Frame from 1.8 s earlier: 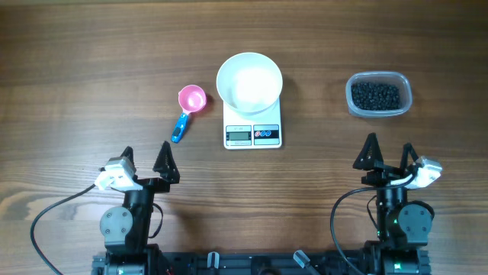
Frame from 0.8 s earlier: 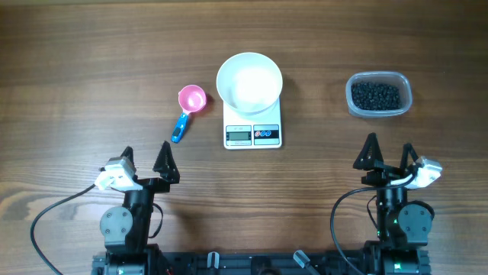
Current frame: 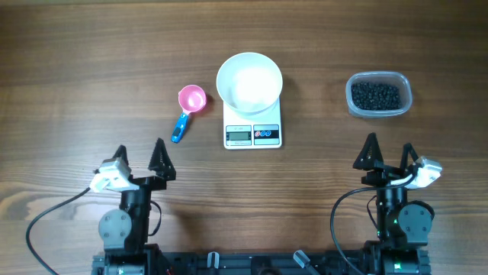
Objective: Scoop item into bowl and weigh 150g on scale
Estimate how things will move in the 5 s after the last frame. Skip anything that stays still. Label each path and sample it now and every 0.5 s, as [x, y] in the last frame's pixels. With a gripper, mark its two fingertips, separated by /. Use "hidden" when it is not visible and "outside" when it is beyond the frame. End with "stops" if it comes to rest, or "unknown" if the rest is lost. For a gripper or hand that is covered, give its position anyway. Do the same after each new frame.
pink scoop with blue handle: [188, 108] [188, 108] [188, 108] [188, 109] [188, 109] [191, 109] [176, 98] [162, 87] [159, 78] [161, 54] [204, 31]
robot's left gripper: [125, 146]/[160, 140] [81, 141]/[128, 125] [122, 113]/[158, 101] [172, 136]/[200, 135] [184, 139]/[197, 137] [174, 127]/[203, 125] [185, 116]/[195, 116] [177, 103]/[181, 102] [168, 88]/[170, 86] [177, 71]/[177, 70] [212, 36]/[212, 36]
robot's right gripper: [372, 135]/[406, 144] [372, 135]/[406, 144] [372, 135]/[406, 144] [372, 135]/[406, 144] [372, 135]/[406, 144] [372, 135]/[406, 144] [372, 135]/[406, 144] [372, 135]/[406, 144] [374, 134]/[404, 145] [366, 128]/[407, 120] [319, 105]/[322, 92]

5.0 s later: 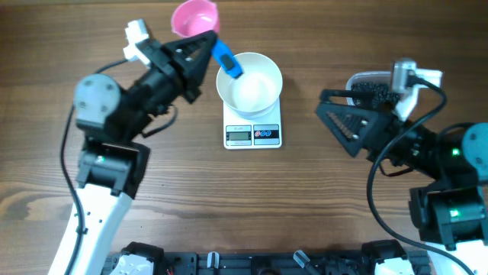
pink scoop with blue handle: [204, 31] [222, 26] [251, 26] [296, 34] [342, 42] [382, 65] [399, 91] stops
robot's left gripper: [212, 36]/[212, 36] [247, 28]/[247, 28] [248, 24]/[248, 24] [246, 30]/[253, 26] [230, 77]/[266, 88] [181, 97]/[219, 92] [179, 105]/[218, 100] [179, 107]/[217, 102] [179, 106]/[217, 101] [265, 154]/[265, 154] [278, 152]/[279, 152]
robot's right gripper: [319, 105]/[322, 92] [257, 52]/[256, 53] [262, 48]/[259, 48] [259, 50]/[259, 50] [328, 58]/[329, 58] [404, 62]/[406, 61] [391, 90]/[392, 89] [397, 86]/[407, 87] [387, 33]/[417, 36] stops

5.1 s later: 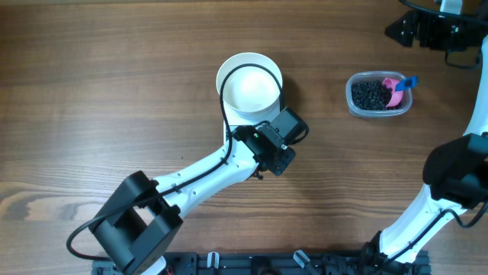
robot's left gripper: [276, 152]/[277, 153] [270, 155]/[274, 159] [260, 138]/[280, 166] [260, 136]/[280, 165] [260, 135]/[280, 163] [260, 136]/[279, 165] [260, 134]/[279, 162] [261, 135]/[281, 163] [272, 141]/[294, 170] stops

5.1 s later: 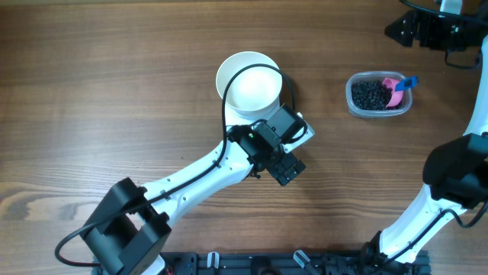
robot's left gripper: [273, 140]/[295, 169] [273, 139]/[295, 169] [273, 140]/[295, 169] [273, 139]/[295, 169] [273, 140]/[295, 169] [270, 140]/[292, 170] [267, 142]/[287, 171] [265, 137]/[294, 160] [153, 92]/[192, 83] [219, 134]/[254, 144] [266, 139]/[289, 166]

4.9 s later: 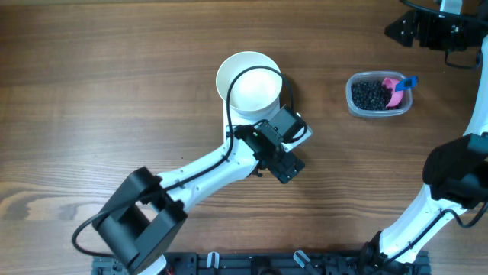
robot's left gripper: [271, 141]/[294, 169] [260, 138]/[282, 165] [260, 138]/[282, 165] [260, 137]/[282, 163] [260, 136]/[282, 161] [265, 133]/[288, 159] [211, 135]/[248, 149] [219, 128]/[250, 147] stops

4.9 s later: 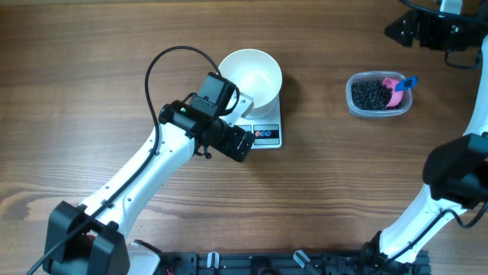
robot's left gripper: [220, 128]/[250, 147] [220, 128]/[250, 147] [220, 128]/[250, 147] [218, 127]/[249, 146] [210, 124]/[241, 141] [210, 124]/[241, 141] [210, 124]/[241, 141] [210, 124]/[241, 141] [202, 115]/[233, 135] [217, 134]/[245, 156] [207, 136]/[229, 161]

